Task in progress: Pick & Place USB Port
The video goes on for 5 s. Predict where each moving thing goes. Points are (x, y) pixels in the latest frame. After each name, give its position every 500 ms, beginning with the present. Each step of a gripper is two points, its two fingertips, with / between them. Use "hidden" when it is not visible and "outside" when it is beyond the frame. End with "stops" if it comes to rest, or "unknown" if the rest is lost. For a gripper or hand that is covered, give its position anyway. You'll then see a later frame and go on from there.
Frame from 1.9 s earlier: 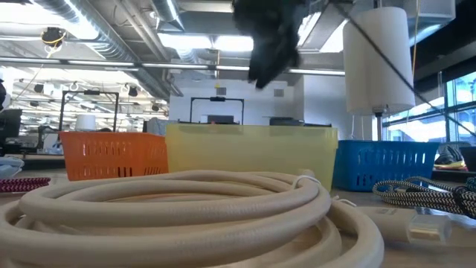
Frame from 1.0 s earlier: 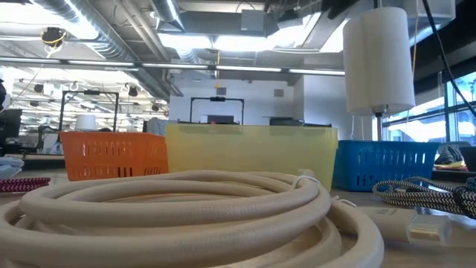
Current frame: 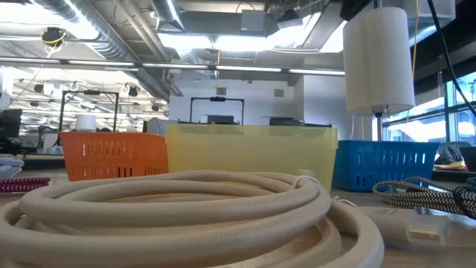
black coiled cable: hidden hidden hidden hidden hidden hidden hidden hidden hidden (115, 50) (139, 84)
robot's left gripper: outside outside outside outside outside outside outside outside outside (125, 62)/(125, 62) (150, 98)/(150, 98)

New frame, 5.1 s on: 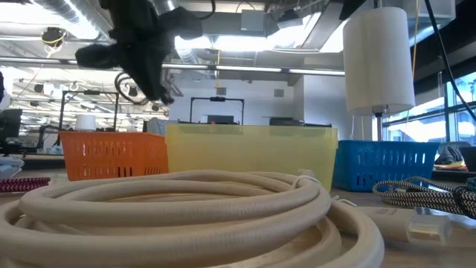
black coiled cable: (141, 89) (126, 109) (125, 130) (123, 151) (116, 156) (112, 156) stops
orange basket: (116, 156) (116, 156) (121, 156) (126, 156) (123, 156) stops
yellow plastic bin: (251, 159) (251, 159) (257, 160) (264, 160) stops
robot's left gripper: (154, 101)/(154, 101) (140, 123)/(140, 123) (123, 165)/(123, 165) (131, 186)/(131, 186) (126, 187)/(137, 185) (125, 142)/(146, 134) (162, 66)/(177, 49) outside outside stops
robot's right gripper: (341, 21)/(342, 20) (341, 21)/(342, 20) (341, 21)/(342, 20) (341, 22)/(342, 21) (341, 22)/(342, 21) (341, 22)/(342, 21) (348, 24)/(350, 25) (375, 8)/(379, 18) (466, 40)/(467, 48) outside outside

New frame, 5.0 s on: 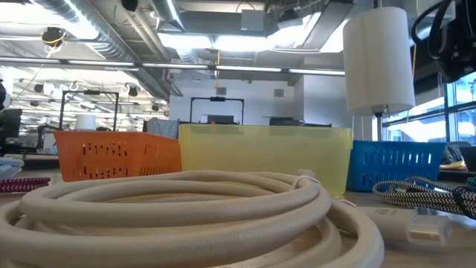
green braided cable: (473, 185) (473, 185) (473, 185) (445, 123) (418, 62) (383, 63) (364, 99) (356, 124) hidden hidden hidden
robot's left gripper: outside outside outside outside (185, 0)/outside (189, 1)/outside stops
robot's right gripper: outside outside outside outside (405, 55)/(406, 56) (363, 58)/(364, 60) (345, 102)/(347, 103) (342, 131)/(343, 132) (344, 167)/(346, 168) (334, 158)/(349, 165) (321, 85)/(331, 86)

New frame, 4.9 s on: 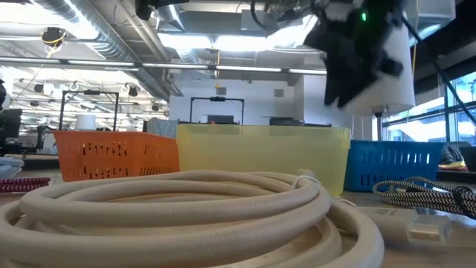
white coiled cable: hidden hidden hidden hidden hidden hidden hidden hidden hidden (242, 78) (240, 30)
robot's left gripper: outside (187, 38)/(195, 28) (184, 96)/(190, 93) (182, 143)/(188, 141) (191, 156)/(199, 153) (195, 161)/(204, 158) (202, 150)/(216, 145) (197, 176)/(209, 173) (217, 155)/(220, 155) (227, 85)/(229, 84) (226, 37)/(227, 34)
robot's right gripper: (326, 104)/(338, 106) (295, 53)/(304, 53) (287, 75)/(294, 77) (287, 76)/(293, 79) (287, 76)/(293, 79) (286, 75)/(292, 78) (285, 75)/(291, 78) (283, 73)/(289, 76) (294, 98)/(300, 100) (306, 103)/(312, 103) (312, 93)/(318, 93)

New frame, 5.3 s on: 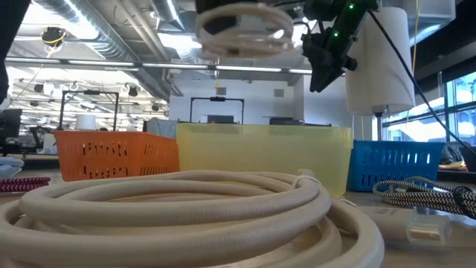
white coiled cable: (245, 31) (251, 94) hidden hidden hidden hidden hidden hidden hidden hidden hidden
robot's left gripper: (232, 54)/(233, 52) (243, 99)/(243, 97) (236, 145)/(237, 144) (237, 156)/(239, 154) (228, 113)/(233, 104) (172, 20)/(178, 1) (138, 15)/(147, 2) (141, 34)/(151, 30) (167, 43)/(175, 40) (182, 41)/(189, 38) (185, 39)/(192, 35)
robot's right gripper: (311, 93)/(317, 93) (317, 96)/(323, 96) (316, 95)/(322, 95) (316, 95)/(321, 95) (317, 95)/(322, 95) (318, 96)/(324, 96) (373, 82)/(378, 85) (402, 41)/(412, 49) outside outside outside

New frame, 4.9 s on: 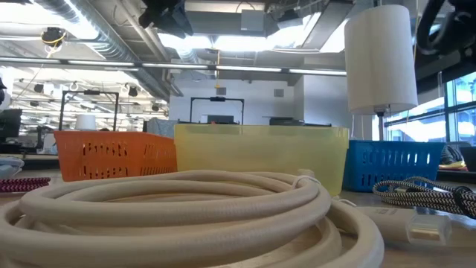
dark cable bundle: hidden hidden hidden hidden hidden (238, 16) (222, 28) (168, 14) (156, 1) (176, 2) (184, 0)
robot's left gripper: (185, 39)/(192, 35) (185, 38)/(191, 36) (184, 40)/(189, 38) (179, 46)/(185, 43) (161, 42)/(167, 39) (127, 36)/(133, 31) (129, 33)/(135, 27) outside outside outside outside
robot's right gripper: outside outside outside (365, 14)/(368, 16) outside outside (156, 10)/(157, 14) outside outside stops

